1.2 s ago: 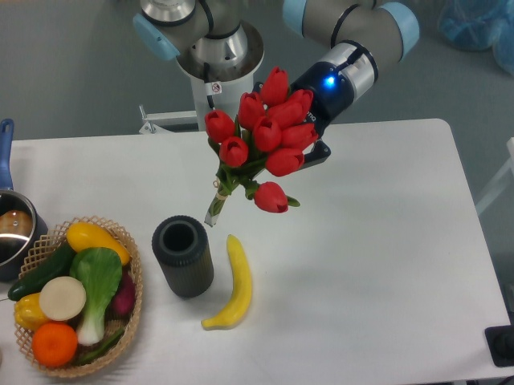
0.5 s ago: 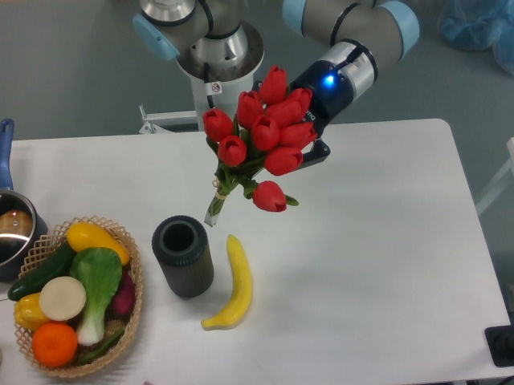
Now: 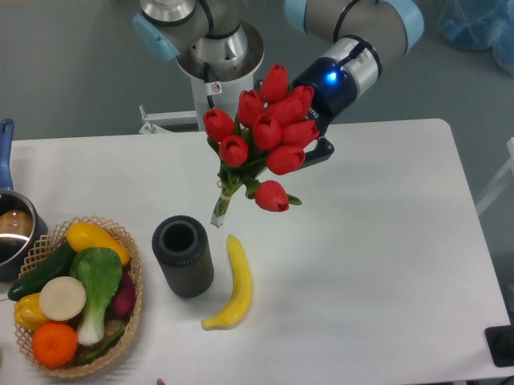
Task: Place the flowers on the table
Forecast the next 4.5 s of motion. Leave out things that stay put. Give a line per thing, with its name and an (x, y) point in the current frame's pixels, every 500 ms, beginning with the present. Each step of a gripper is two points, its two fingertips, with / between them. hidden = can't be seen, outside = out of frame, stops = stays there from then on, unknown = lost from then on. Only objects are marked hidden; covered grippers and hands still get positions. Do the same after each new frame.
red tulip bouquet: (259, 144) (270, 156) (302, 166) (337, 174) (337, 214) (329, 241) (325, 248) (320, 254) (314, 262) (312, 265)
gripper: (253, 174)/(232, 154) (271, 187)/(249, 170) (293, 187)/(270, 174) (354, 173)/(328, 165) (360, 199)/(340, 191) (350, 222)/(332, 213) (341, 242)/(325, 232) (337, 249)/(321, 239) (334, 252)/(317, 242) (344, 258)/(308, 235)

